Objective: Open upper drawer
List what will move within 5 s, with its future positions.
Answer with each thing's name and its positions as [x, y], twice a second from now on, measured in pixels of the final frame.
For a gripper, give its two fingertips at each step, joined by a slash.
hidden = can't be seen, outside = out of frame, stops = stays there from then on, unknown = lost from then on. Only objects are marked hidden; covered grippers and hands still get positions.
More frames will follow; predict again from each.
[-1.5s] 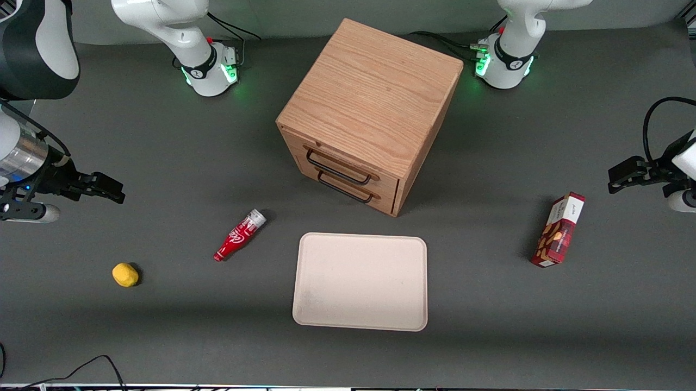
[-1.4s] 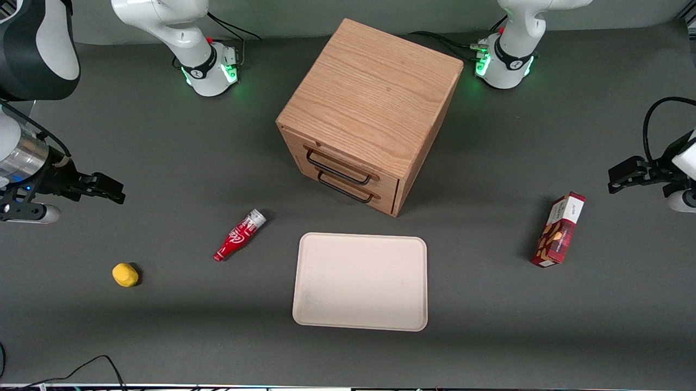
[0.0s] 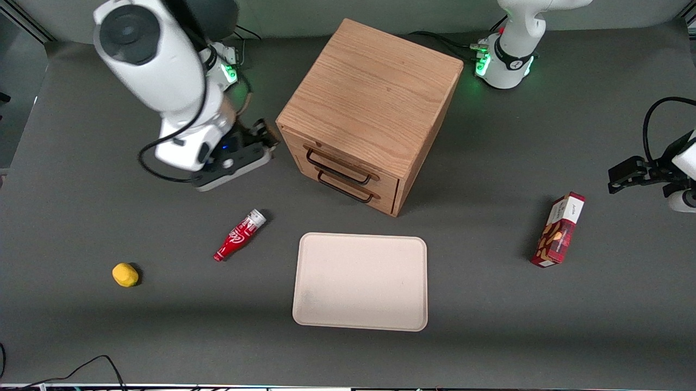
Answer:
wooden upper drawer with black handle: [364, 119] [364, 119] [364, 119] [364, 119] [364, 119] [360, 127] [349, 150] [337, 173] [330, 187] [327, 193] [323, 198]
left gripper: [276, 139]/[264, 124] [327, 125]/[312, 111] [339, 138]/[323, 126] [344, 153]/[327, 143] [346, 161]/[330, 154] [339, 177]/[328, 171] [324, 202]/[315, 197] [310, 227]/[301, 223] [280, 236]/[273, 229] [237, 230]/[232, 218] [194, 225]/[191, 207]

